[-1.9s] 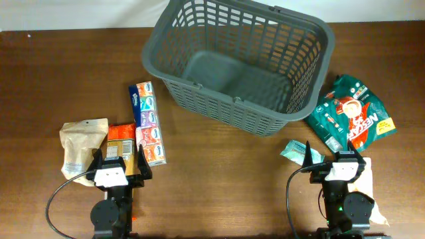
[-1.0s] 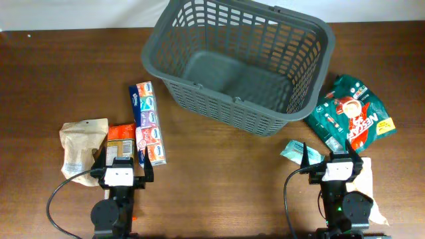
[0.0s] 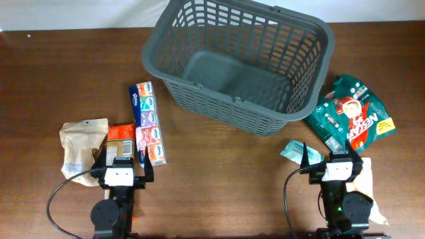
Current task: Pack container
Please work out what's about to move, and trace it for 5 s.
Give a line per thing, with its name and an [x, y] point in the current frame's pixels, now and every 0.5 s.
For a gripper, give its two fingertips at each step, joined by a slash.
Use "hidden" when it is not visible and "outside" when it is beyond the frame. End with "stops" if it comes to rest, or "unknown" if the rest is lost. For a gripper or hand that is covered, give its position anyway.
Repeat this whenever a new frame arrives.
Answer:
robot's left gripper: [108, 147]/[145, 148] [108, 147]/[145, 148] [108, 147]/[145, 148] [108, 147]/[145, 148] [108, 147]/[145, 148] [108, 147]/[145, 148] [108, 147]/[145, 148] [108, 147]/[145, 148] [108, 147]/[145, 148] [119, 152]/[154, 156] [108, 121]/[145, 126]
robot's right gripper: [306, 143]/[344, 140] [306, 143]/[344, 140] [306, 143]/[344, 140] [306, 143]/[344, 140] [306, 143]/[344, 140] [306, 143]/[344, 140] [306, 143]/[344, 140] [306, 143]/[344, 140] [306, 143]/[343, 141] [304, 144]/[338, 145] [321, 136]/[360, 141]

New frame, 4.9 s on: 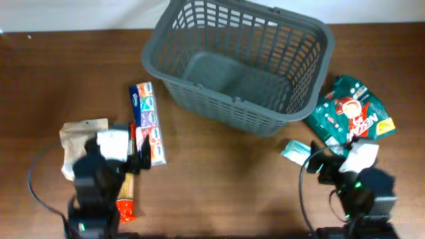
green Nescafe bag: [350, 118] [350, 118] [350, 118] [350, 118] [350, 118] [350, 118] [353, 116] [358, 114] [369, 99] [380, 65] [361, 43]
robot's left gripper: [109, 130]/[146, 134] [99, 97]/[136, 102] [88, 97]/[125, 100] stops
robot's right gripper: [315, 141]/[351, 145] [335, 129]/[378, 136] [374, 95]/[416, 110] [355, 104]/[392, 113] [342, 114]/[376, 116] [327, 130]/[358, 127] [327, 135]/[358, 131] [352, 127]/[355, 127] [353, 121]/[355, 122] [390, 72]/[393, 73] [335, 39]/[338, 38]

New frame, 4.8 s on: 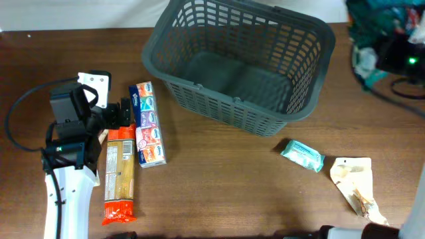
green Nescafe bag: [381, 37] [330, 53] [279, 70] [249, 81] stops
robot's right gripper: [375, 42]/[378, 43] [274, 49]/[277, 48] [247, 62]/[249, 61] [245, 62]/[258, 56] [367, 40]/[403, 36] [371, 156]/[402, 162] [357, 178]/[394, 181] [354, 176]/[390, 174] [362, 177]/[400, 173] [357, 184]/[390, 181] [345, 191]/[372, 187]

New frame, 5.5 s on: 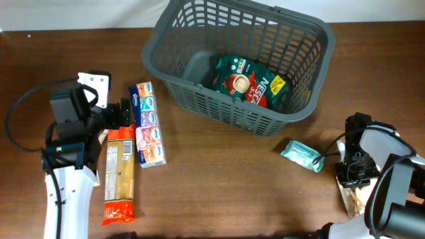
beige paper pouch: [357, 188] [377, 151] [400, 84] [325, 34] [233, 50] [223, 57] [214, 63] [208, 68] [208, 68] [210, 64] [213, 59]
robot's right gripper: [354, 191]/[357, 190] [363, 159]/[363, 159] [423, 64]/[423, 64] [327, 15]/[328, 15] [227, 47]/[233, 43] [254, 44]/[271, 34] [382, 70]/[404, 73] [334, 70]/[350, 84] [306, 70]/[323, 84] [309, 79]/[321, 88] [311, 83]/[314, 85]

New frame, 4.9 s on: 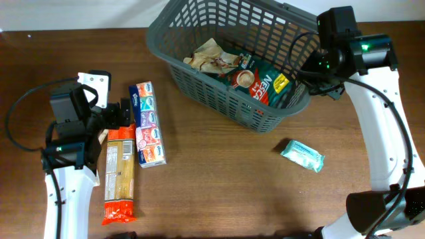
beige paper pouch: [212, 58] [214, 64] [212, 75] stops
grey plastic basket: [240, 58] [246, 60] [248, 64] [248, 59] [248, 57] stops
robot's right gripper: [311, 83]/[314, 85] [323, 82]/[326, 83] [332, 70]/[335, 71] [330, 53]/[333, 52] [321, 52]/[337, 48] [327, 47]/[364, 38] [403, 84]/outside [330, 152]/[361, 150] [299, 165]/[317, 151] [298, 165]/[309, 158] [303, 170]/[311, 164]

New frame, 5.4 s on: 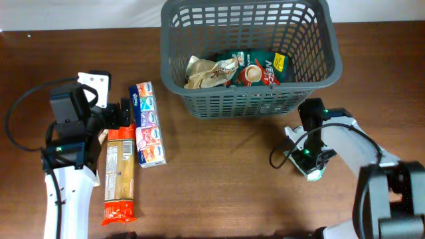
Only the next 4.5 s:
small teal packet: [306, 163] [319, 130] [327, 55] [304, 36] [285, 52] [282, 68] stops
robot's left gripper: [88, 97]/[125, 100] [88, 97]/[125, 100] [88, 97]/[125, 100] [88, 97]/[125, 100] [88, 97]/[125, 100] [82, 97]/[120, 99] [98, 109]/[134, 112] [118, 113]/[149, 114] [135, 129]/[153, 123] [143, 129]/[160, 126]
robot's right gripper: [308, 169]/[309, 168] [328, 152]/[329, 152] [351, 69]/[351, 69] [284, 41]/[284, 41] [276, 54]/[298, 53] [376, 22]/[421, 27] [419, 52]/outside [393, 105]/[424, 123] [384, 113]/[416, 134] [380, 112]/[411, 132]

